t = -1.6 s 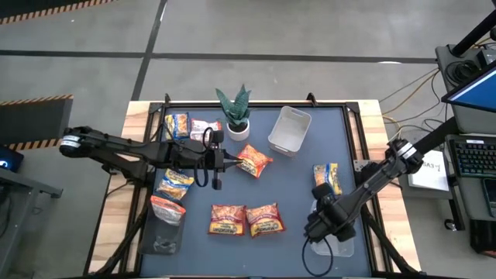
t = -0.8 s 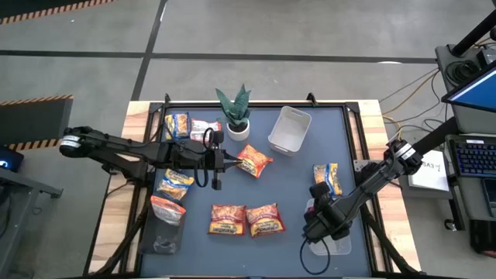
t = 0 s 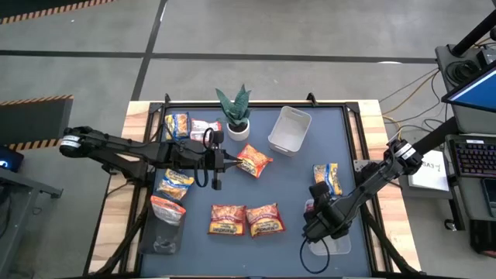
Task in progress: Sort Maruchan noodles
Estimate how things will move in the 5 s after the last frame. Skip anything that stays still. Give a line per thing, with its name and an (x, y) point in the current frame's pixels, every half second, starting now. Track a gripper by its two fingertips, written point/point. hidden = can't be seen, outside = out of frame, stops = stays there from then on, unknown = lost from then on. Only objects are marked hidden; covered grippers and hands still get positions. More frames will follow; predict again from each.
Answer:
robot's left gripper: (242, 161)/(242, 161) (242, 161)/(242, 161) (241, 160)/(241, 160) (228, 150)/(228, 150) (213, 152)/(213, 152) (190, 162)/(194, 165) (185, 154)/(191, 160) (184, 156)/(189, 162) (184, 158)/(189, 162) (192, 160)/(192, 160) (205, 164)/(205, 164)
robot's right gripper: (328, 212)/(323, 202) (325, 208)/(322, 198) (305, 192)/(305, 181) (291, 186)/(291, 175) (291, 173)/(291, 162) stops

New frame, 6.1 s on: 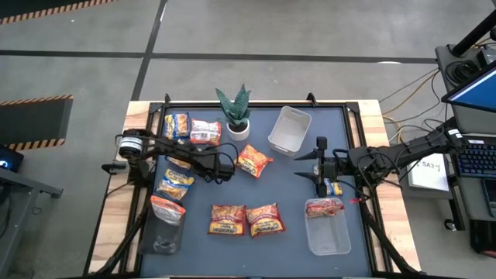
blue and yellow noodle packet: (181, 154) (181, 153) (181, 153) (181, 153) (181, 153) (186, 154) (195, 158) (207, 165) (220, 176) (225, 177) (228, 179)
robot's left gripper: (193, 154)/(199, 161) (193, 154)/(196, 158) (194, 156)/(195, 157) (194, 156)/(195, 157) (194, 156)/(195, 157) (195, 156)/(195, 156) (197, 159)/(197, 159) (218, 181)/(218, 181) (228, 190)/(228, 190) (227, 186)/(227, 189) (225, 179)/(224, 187)

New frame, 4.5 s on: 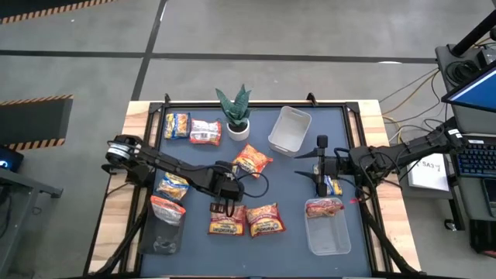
blue and yellow noodle packet: (225, 177) (228, 179) (226, 180) (225, 179) (226, 179) (226, 178) (226, 178) (227, 178) (228, 178) (235, 174) (246, 167)
robot's left gripper: (227, 186)/(227, 189) (225, 179)/(224, 187) (214, 180)/(214, 180) (214, 182)/(214, 182) (215, 183)/(215, 183) (218, 184)/(218, 184) (218, 184)/(218, 184) (219, 184)/(219, 184) (218, 179)/(219, 185) (218, 168)/(219, 175) (221, 156)/(222, 164)
robot's right gripper: (294, 171)/(294, 159) (293, 168)/(293, 156) (267, 168)/(270, 159) (251, 181)/(256, 175) (240, 185)/(247, 178) (231, 182)/(242, 173) (224, 186)/(233, 178) (226, 185)/(231, 179) (226, 183)/(228, 179) (236, 176)/(237, 173) (249, 162)/(250, 158)

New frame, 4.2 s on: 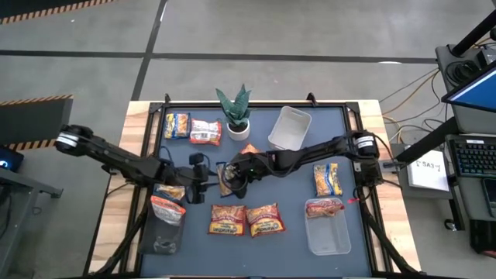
blue and yellow noodle packet: (228, 178) (239, 171) (250, 164) (261, 157) (261, 160) (261, 164) (254, 169) (250, 170) (248, 167) stops
robot's left gripper: (218, 176)/(218, 183) (219, 160)/(220, 169) (223, 157)/(225, 165) (230, 158)/(232, 166) (233, 162)/(235, 169) (234, 162)/(236, 171) (240, 168)/(240, 186) (248, 168)/(250, 183) (247, 169)/(248, 175) (243, 168)/(245, 174) (242, 169)/(244, 175)
robot's right gripper: (228, 180)/(230, 177) (241, 174)/(242, 169) (254, 160)/(255, 156) (261, 162)/(262, 157) (262, 164)/(261, 159) (262, 168)/(261, 164) (255, 172)/(255, 168) (250, 174)/(250, 170) (250, 172)/(249, 165) (250, 171)/(251, 155) (251, 172)/(250, 155)

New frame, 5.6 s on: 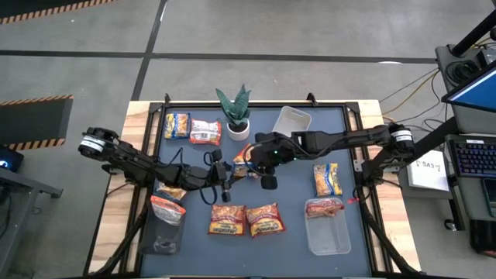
blue and yellow noodle packet: (246, 168) (247, 168) (259, 155) (281, 124) (291, 112) (290, 116) (288, 117) (290, 111) (290, 112) stops
robot's left gripper: (244, 169)/(245, 175) (243, 166)/(246, 177) (235, 157)/(239, 174) (219, 142)/(225, 158) stops
robot's right gripper: (248, 170)/(247, 165) (249, 170)/(248, 164) (261, 156)/(261, 151) (289, 113)/(291, 110) (293, 108)/(296, 105) (293, 113)/(296, 110) (291, 108)/(293, 106) (293, 104)/(293, 104) (290, 107)/(290, 107) (286, 108)/(286, 108) (287, 104)/(289, 100)

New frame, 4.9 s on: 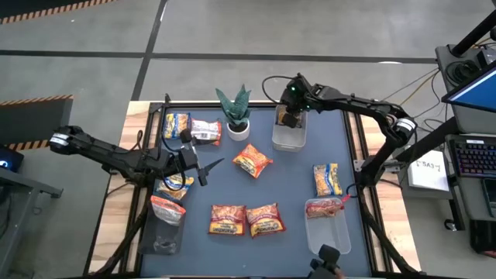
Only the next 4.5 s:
robot's left gripper: (218, 141)/(224, 157) (219, 144)/(224, 160) (228, 161)/(232, 175) (250, 172)/(250, 183) (255, 171)/(254, 181) (256, 171)/(255, 179) (257, 173)/(257, 173) (259, 168)/(259, 168) stops
robot's right gripper: (286, 106)/(288, 103) (284, 107)/(287, 101) (275, 143)/(276, 140) (273, 152)/(273, 150) (276, 150)/(276, 148) (276, 151)/(276, 149) (269, 158)/(270, 154) (267, 173)/(266, 161) (258, 172)/(257, 162) (258, 168)/(258, 166)

